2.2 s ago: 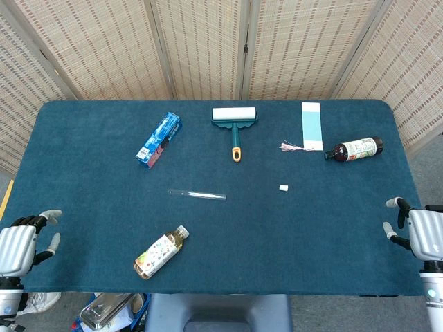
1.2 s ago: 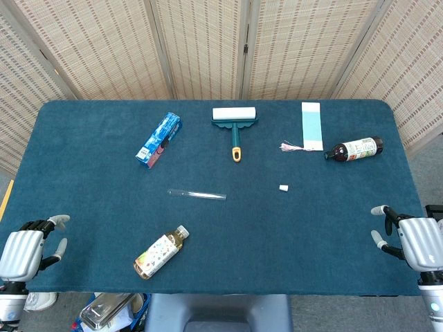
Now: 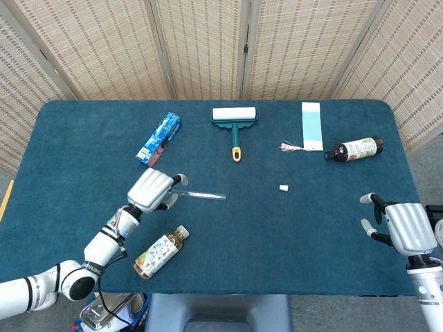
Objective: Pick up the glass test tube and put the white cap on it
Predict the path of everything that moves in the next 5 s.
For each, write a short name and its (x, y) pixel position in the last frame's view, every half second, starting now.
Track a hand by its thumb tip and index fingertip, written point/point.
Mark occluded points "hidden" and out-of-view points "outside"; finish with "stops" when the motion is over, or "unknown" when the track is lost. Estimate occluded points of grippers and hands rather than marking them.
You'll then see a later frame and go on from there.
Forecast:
glass test tube: (197, 194) (197, 194) (197, 194) (197, 194) (197, 194) (199, 196) (197, 197) (198, 196) (197, 196) (191, 189) (181, 189)
left robot hand: (176, 196)/(186, 183) (192, 196)/(199, 184) (196, 197)/(201, 186) (196, 198)/(200, 188) (198, 199)/(202, 190) (203, 202)/(206, 194) (200, 202)/(204, 194) (200, 202)/(204, 193) (199, 200)/(201, 192) (194, 194)/(197, 185) (183, 193)/(186, 184)
right robot hand: (363, 220)/(361, 201) (361, 220)/(359, 201) (360, 219)/(357, 200) (358, 218)/(357, 199) (360, 218)/(359, 200) (363, 219)/(361, 201) (365, 219)/(363, 202) (367, 219)/(366, 203) (368, 219)/(368, 203) (361, 210)/(357, 201) (332, 196)/(322, 193)

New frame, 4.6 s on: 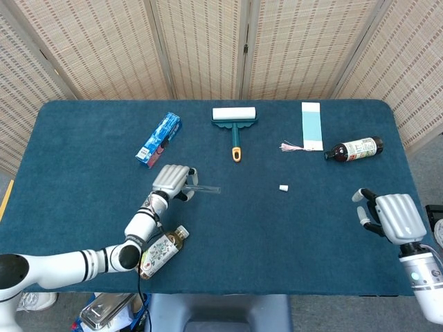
glass test tube: (190, 187) (179, 189) (174, 195) (173, 199) (172, 201) (172, 202) (171, 203) (172, 204) stops
left robot hand: (192, 192)/(196, 183) (181, 194)/(183, 184) (174, 200)/(178, 191) (174, 204)/(177, 195) (173, 205)/(176, 196) (172, 207)/(176, 198) (172, 207)/(175, 198) (173, 209)/(176, 200) stops
right robot hand: (359, 207)/(354, 200) (325, 194)/(314, 192) (309, 190)/(301, 188) (298, 189)/(293, 187) (291, 189)/(287, 187) (286, 187)/(280, 183) (294, 179)/(287, 174) (296, 178)/(286, 165) (290, 191)/(282, 164) (286, 196)/(281, 172) (283, 193)/(279, 178)

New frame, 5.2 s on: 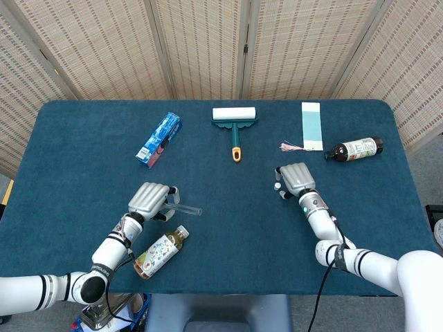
glass test tube: (172, 206) (171, 206) (171, 207) (171, 203) (181, 200) (195, 200) (202, 201) stops
white cap: (278, 186) (278, 186) (277, 186) (275, 184) (264, 181) (250, 186) (241, 190) (236, 192) (233, 193) stops
left robot hand: (173, 211)/(176, 203) (173, 211)/(176, 202) (172, 211)/(175, 202) (172, 208)/(176, 199) (183, 204)/(186, 195) (198, 204)/(202, 194) (205, 205)/(209, 195) (208, 206)/(211, 196) stops
right robot hand: (281, 192)/(278, 179) (279, 190)/(277, 181) (278, 189)/(276, 181) (275, 187)/(273, 180) (266, 186)/(264, 176) (253, 191)/(249, 180) (245, 195)/(240, 184) (239, 197)/(235, 186) (236, 198)/(232, 187) (233, 199)/(229, 188) (232, 197)/(228, 187)

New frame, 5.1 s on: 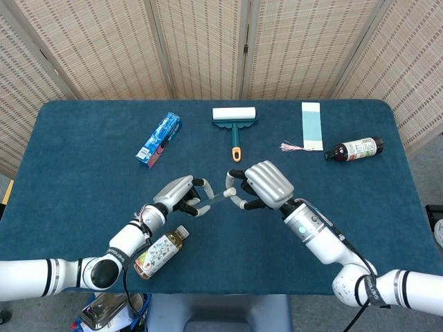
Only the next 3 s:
glass test tube: (203, 204) (202, 202) (193, 201) (203, 203) stops
white cap: (230, 192) (233, 198) (224, 204) (232, 210) stops
left robot hand: (209, 207)/(212, 197) (206, 206)/(209, 197) (195, 205)/(198, 196) (204, 207)/(206, 199) (207, 208)/(210, 199) (203, 207)/(208, 193) (184, 196)/(190, 176)
right robot hand: (232, 197)/(228, 187) (235, 206)/(226, 182) (267, 194)/(260, 165) (290, 194)/(286, 166) (295, 193)/(292, 165) (305, 191)/(303, 164) (327, 192)/(325, 169)

